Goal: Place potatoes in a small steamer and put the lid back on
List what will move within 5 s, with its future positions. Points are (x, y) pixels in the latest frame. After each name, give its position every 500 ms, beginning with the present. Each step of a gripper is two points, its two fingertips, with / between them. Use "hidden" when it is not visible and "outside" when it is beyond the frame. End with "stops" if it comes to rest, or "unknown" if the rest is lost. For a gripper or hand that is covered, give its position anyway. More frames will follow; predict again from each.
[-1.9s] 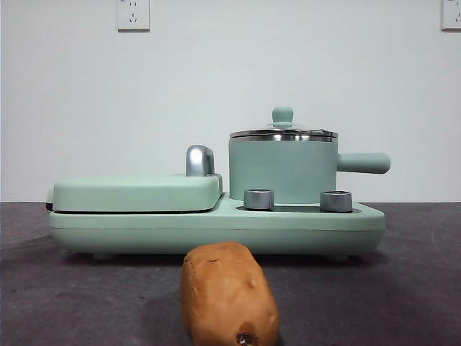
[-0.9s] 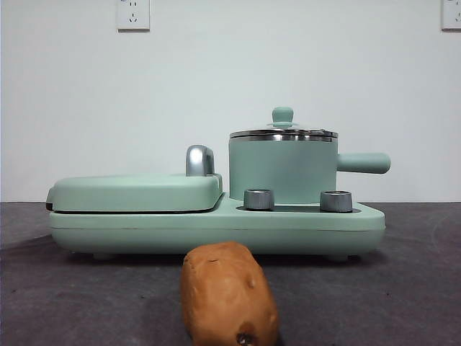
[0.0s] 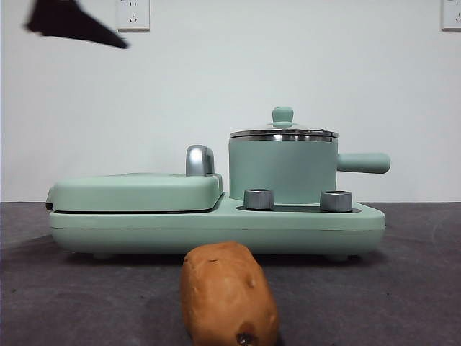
glass pot lid with green knob: (283, 130) (283, 130) (283, 130) (283, 130) (283, 130) (281, 103) (220, 92) (157, 84) (131, 84) stops
left gripper: (128, 47)/(153, 0) (203, 83)/(240, 59) (254, 111)/(296, 100) (268, 120)/(309, 110) (272, 120)/(298, 116) (271, 91)/(293, 88) (213, 79)/(233, 77) (150, 72)/(169, 71) (124, 72)/(144, 71) stops
right gripper: outside outside outside outside outside outside (382, 0)/(438, 54) (236, 106)/(327, 149) (157, 240)/(279, 247) (170, 299)/(269, 291) (192, 305)/(265, 288)

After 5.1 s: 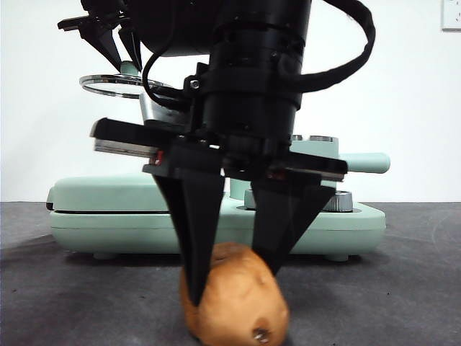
glass pot lid with green knob: (128, 84) (128, 84) (128, 84) (142, 83) (147, 82) (152, 83) (162, 83) (195, 78) (246, 74) (283, 97) (281, 122)
orange-brown potato: (233, 298) (240, 154) (277, 65) (282, 108) (284, 134) hidden hidden hidden hidden hidden hidden
left gripper: (121, 72)/(141, 71) (121, 72)/(141, 71) (122, 72)/(142, 71) (134, 71)/(155, 71) (141, 70)/(161, 70) (146, 71)/(166, 70) (155, 70)/(176, 69) (186, 64)/(208, 62) (234, 59)/(258, 56) (271, 84)/(295, 80) (271, 111)/(294, 108)
right gripper: (195, 305)/(265, 287) (213, 153)/(266, 143) (260, 61)/(299, 60) (267, 108)/(298, 103) (271, 135)/(300, 132) (271, 147)/(303, 146) (282, 76)/(323, 82) (306, 0)/(352, 1) outside outside outside

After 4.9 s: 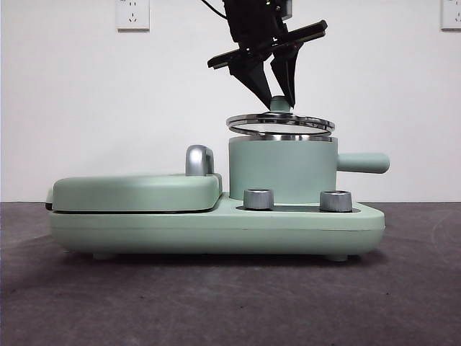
left gripper: (271, 110)/(293, 107) (273, 115)/(296, 112) (272, 119)/(295, 117) (272, 119)/(295, 117) (273, 119)/(295, 117) (272, 119)/(295, 117) (258, 118)/(299, 111) outside outside outside outside

